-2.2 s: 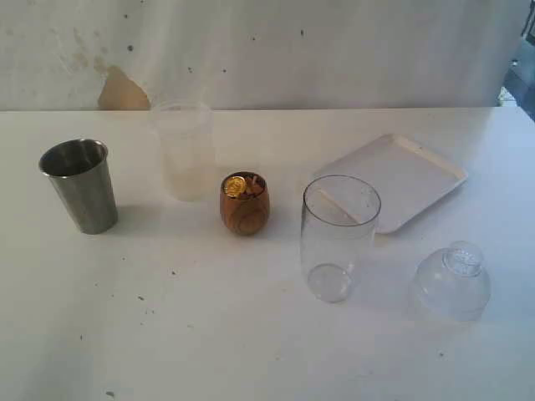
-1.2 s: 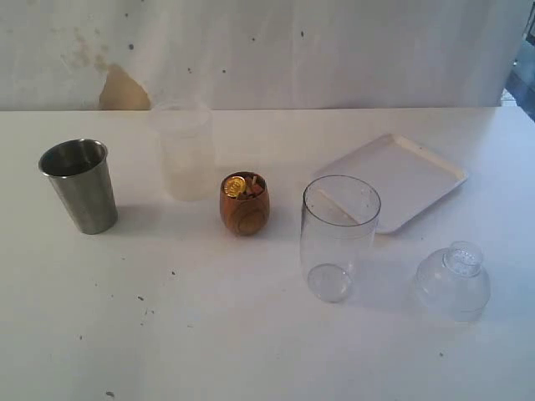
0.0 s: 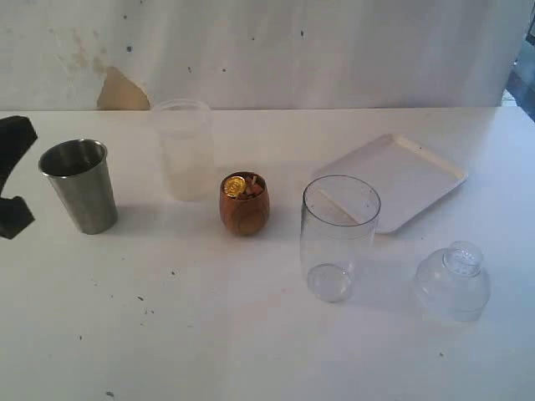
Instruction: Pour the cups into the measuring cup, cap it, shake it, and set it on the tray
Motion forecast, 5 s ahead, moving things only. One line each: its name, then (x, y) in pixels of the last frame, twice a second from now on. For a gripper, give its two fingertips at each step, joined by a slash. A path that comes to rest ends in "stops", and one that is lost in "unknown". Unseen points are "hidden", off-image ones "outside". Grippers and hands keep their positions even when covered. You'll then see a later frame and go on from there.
wooden cup: (245, 204) (245, 204) (245, 204) (245, 204) (245, 204) (245, 203) (247, 201) (251, 187) (259, 157) (267, 128) (284, 120)
gold coin: (235, 186) (235, 186) (235, 186) (235, 186) (235, 186) (236, 186) (238, 184) (242, 169) (250, 139) (258, 108) (280, 103)
small brown pieces: (251, 187) (251, 187) (251, 187) (251, 187) (251, 187) (251, 187) (254, 185) (258, 171) (268, 141) (277, 112) (297, 110)
robot's left gripper: (27, 125)/(28, 125) (63, 135)/(131, 158) (112, 163)/(176, 189) (167, 170)/(221, 196) (195, 177)/(245, 201) (226, 178)/(271, 205) (241, 183)/(284, 209) (248, 189)/(279, 205) (257, 165)/(288, 186) (253, 106)/(289, 132) (299, 119)/(332, 162)

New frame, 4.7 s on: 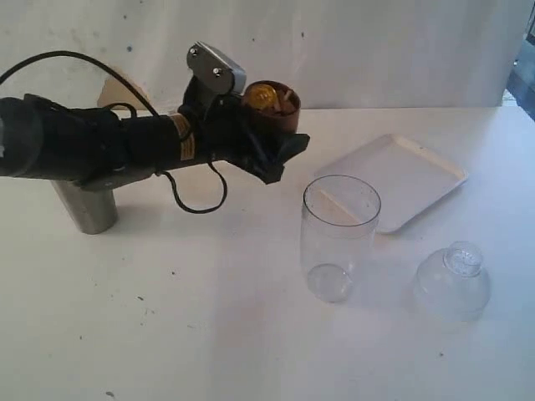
wooden cup: (269, 118) (291, 121) (314, 124) (324, 128) (325, 132) (326, 135) (327, 138) (330, 140) (336, 140) (339, 139) (340, 137)
gold coin: (261, 98) (290, 106) (319, 114) (332, 125) (338, 186) (343, 269) (339, 277) (337, 278) (336, 282) stops
small brown pieces: (280, 102) (305, 113) (330, 125) (340, 136) (340, 145) (339, 150) (339, 158) (339, 165) (342, 189) (340, 223) (333, 254)
robot's left gripper: (271, 108)/(308, 138) (299, 119)/(331, 163) (310, 94)/(337, 147) (328, 98)/(343, 159) (334, 97)/(337, 160) (339, 97)/(332, 159) (346, 95)/(329, 153) (354, 97)/(330, 149) (369, 104)/(339, 151) (372, 107)/(337, 148) (378, 107)/(340, 141)

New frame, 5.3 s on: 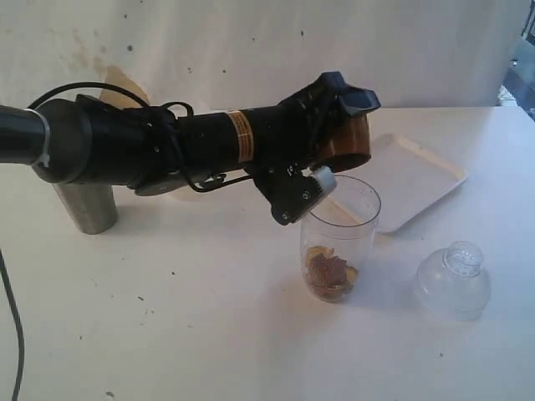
wooden cup: (341, 136) (301, 120) (260, 103) (231, 115) (237, 161) (250, 189) (256, 198) stops
robot's left gripper: (377, 98)/(342, 138) (324, 50)/(337, 114) (249, 40)/(293, 64) (237, 108)/(276, 133) (238, 158)/(274, 179) (254, 180)/(286, 200) (259, 188)/(293, 211) (259, 179)/(300, 207) (262, 119)/(308, 150) (256, 66)/(305, 104) (146, 14)/(219, 33)

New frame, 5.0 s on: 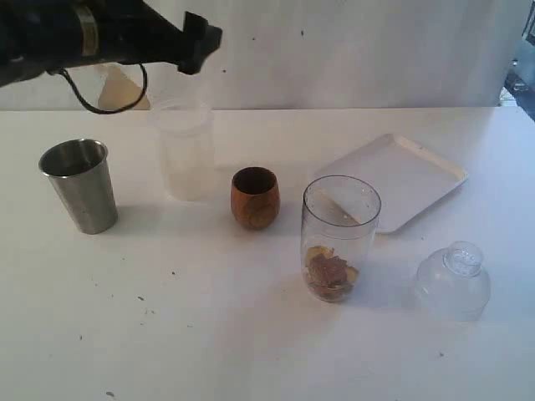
robot's left gripper: (146, 14)/(219, 33) outside/(62, 35) outside/(14, 108) outside outside outside/(43, 208) (34, 199)/(98, 210) (52, 181)/(111, 190) (61, 169)/(118, 179) (70, 168)/(125, 180) (77, 159)/(130, 174)

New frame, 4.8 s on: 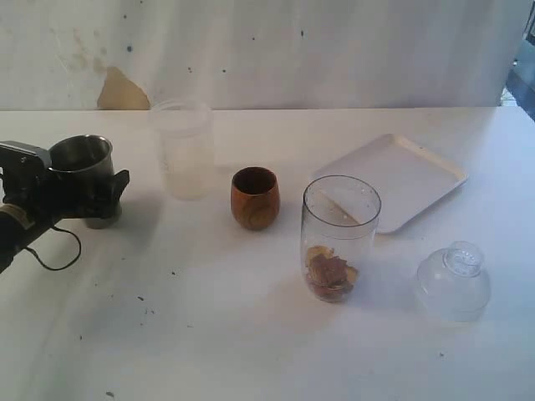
steel cup: (86, 180) (87, 178) (88, 178) (88, 178) (88, 177) (91, 173) (89, 172) (97, 175) (110, 180) (165, 174) (214, 137)
robot's left gripper: (73, 159)/(127, 173) (77, 158)/(130, 174) (77, 158)/(130, 172) (77, 159)/(130, 173) (77, 169)/(130, 181) (81, 160)/(129, 171) (89, 162)/(127, 170) (78, 162)/(118, 171) (103, 166)/(143, 183) (172, 169)/(211, 193) (224, 123)/(264, 152)

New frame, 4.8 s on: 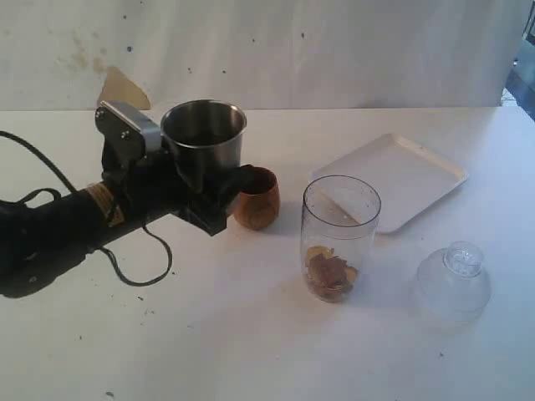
steel cup: (204, 156) (228, 109) (256, 116) (264, 124) (280, 135) (284, 140) (283, 143) (287, 137) (293, 142) (299, 150) (298, 150)
robot's left gripper: (211, 143)/(250, 170) (232, 95)/(273, 124) (258, 99)/(294, 133) (267, 105)/(299, 145) (290, 116)/(320, 160) (287, 116)/(313, 165) (286, 119)/(308, 170) (292, 107)/(312, 160) (300, 115)/(316, 170) (305, 120)/(316, 177) (306, 119)/(314, 176)

